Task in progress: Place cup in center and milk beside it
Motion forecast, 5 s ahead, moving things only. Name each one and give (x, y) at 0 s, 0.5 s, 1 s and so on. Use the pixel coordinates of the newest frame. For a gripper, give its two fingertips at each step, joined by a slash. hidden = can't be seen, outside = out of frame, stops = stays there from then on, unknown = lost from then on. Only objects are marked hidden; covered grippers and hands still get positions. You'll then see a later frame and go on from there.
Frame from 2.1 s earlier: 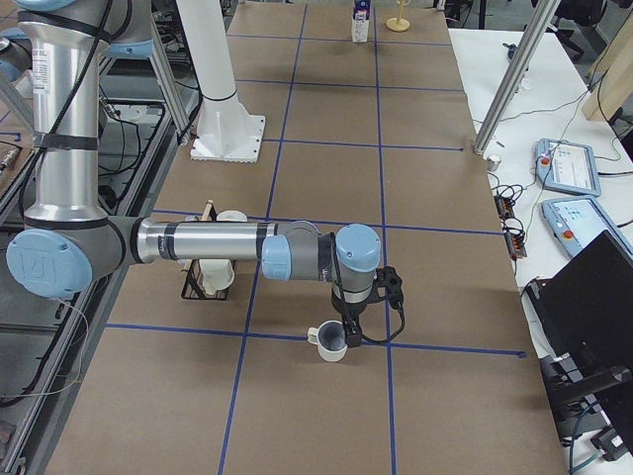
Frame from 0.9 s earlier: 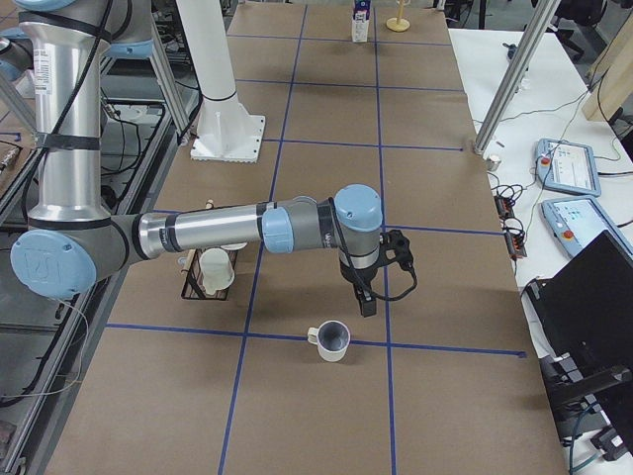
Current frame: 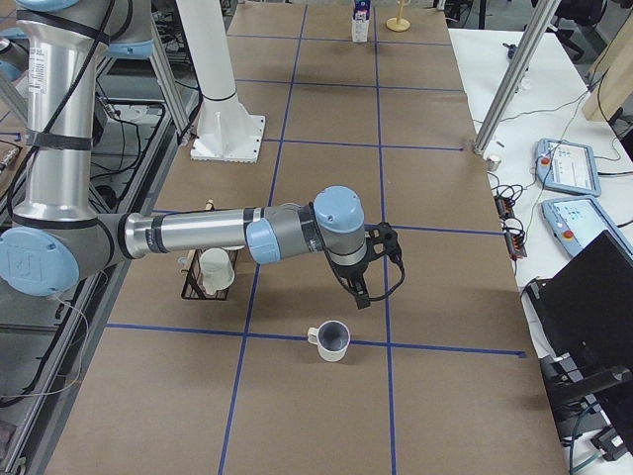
white mug with gray interior: (330, 341) (332, 340) (334, 338) (335, 337) (356, 280) (379, 217) (372, 171) (349, 141) (339, 131) stops
left gripper: (364, 308)/(363, 302) (355, 314)/(354, 308) (347, 320)/(345, 315) (338, 327)/(336, 322) (358, 272)/(356, 267) (381, 208)/(380, 204) (373, 161)/(373, 158) (349, 130)/(349, 127) (339, 116)/(339, 113) (359, 116)/(359, 113) (387, 121)/(387, 117)

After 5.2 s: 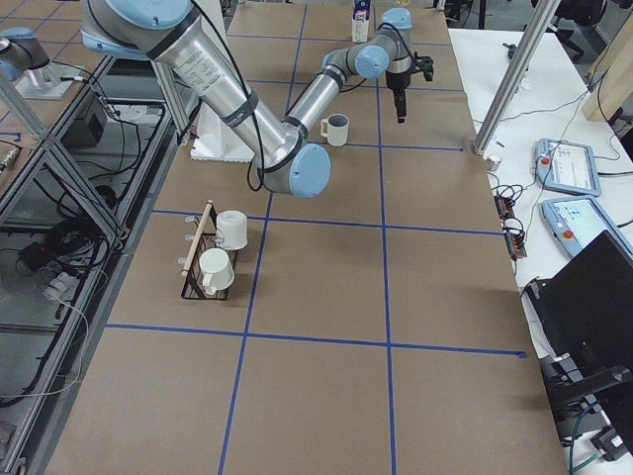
blue and white milk carton: (361, 20) (361, 20) (361, 20) (361, 20) (361, 20) (361, 20) (361, 20) (360, 21) (362, 20) (364, 20) (354, 52)
left gripper: (402, 123)/(402, 119) (388, 216)/(391, 211) (363, 297)/(368, 292) (322, 341)/(322, 337) (321, 342)/(321, 337) (320, 342)/(320, 337) (319, 345)/(319, 340) (319, 347)/(319, 342) stops

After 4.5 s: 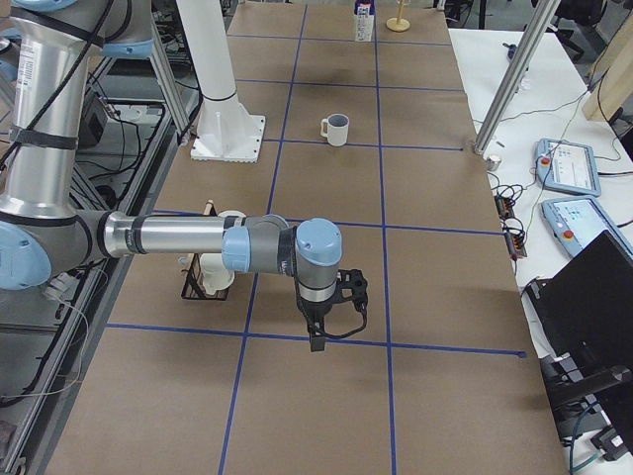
blue and white milk carton: (364, 20) (354, 55) (343, 90) (338, 102) stops
left gripper: (318, 351)/(318, 346) (317, 352)/(317, 347) (316, 352)/(316, 347) (316, 353)/(316, 348) (315, 354)/(315, 349) (314, 356)/(314, 351) (315, 355)/(315, 350) (318, 353)/(318, 348) (330, 347)/(330, 342) stops
right gripper: outside outside (344, 71)/(343, 66) (338, 84)/(338, 79) (349, 68)/(349, 64) (362, 49)/(362, 45) outside outside outside outside outside

